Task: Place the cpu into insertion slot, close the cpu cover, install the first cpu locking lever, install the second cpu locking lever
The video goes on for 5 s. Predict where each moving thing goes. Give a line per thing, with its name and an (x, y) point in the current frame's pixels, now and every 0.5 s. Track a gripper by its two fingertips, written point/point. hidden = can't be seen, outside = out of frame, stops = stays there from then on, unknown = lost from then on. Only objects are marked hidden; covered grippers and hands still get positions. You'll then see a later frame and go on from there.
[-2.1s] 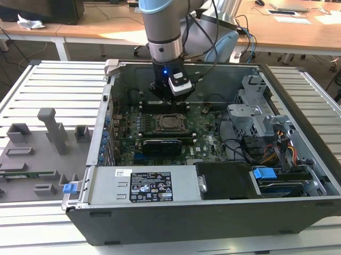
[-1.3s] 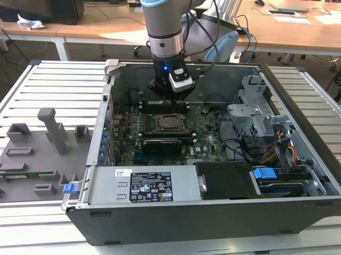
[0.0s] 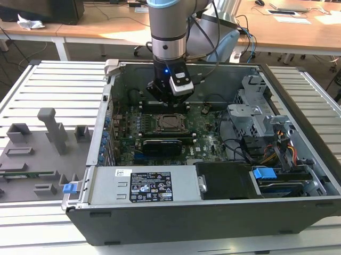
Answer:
gripper: (172, 114)/(172, 114) (172, 118)/(172, 117) (173, 117)/(172, 117) (173, 116)/(172, 116) (173, 116)/(173, 116) (173, 116)/(173, 116) (173, 118)/(173, 118) (174, 121)/(173, 121) (174, 124)/(174, 124) stops

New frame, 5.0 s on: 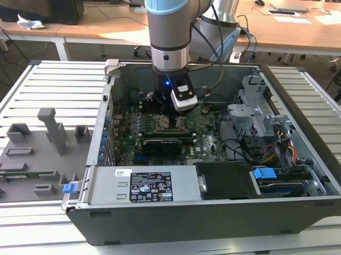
gripper: (173, 126)/(173, 126) (171, 127)/(170, 127) (168, 128)/(168, 128) (167, 129)/(167, 129) (165, 131)/(165, 131) (164, 132)/(164, 132) (163, 131)/(163, 131) (162, 131)/(162, 131) (159, 131)/(159, 131) stops

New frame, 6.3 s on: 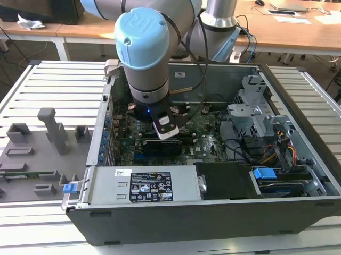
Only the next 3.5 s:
gripper: (157, 127)/(157, 127) (159, 130)/(159, 130) (166, 132)/(166, 132) (169, 132)/(169, 132) (170, 126)/(170, 126) (170, 122)/(170, 122) stops

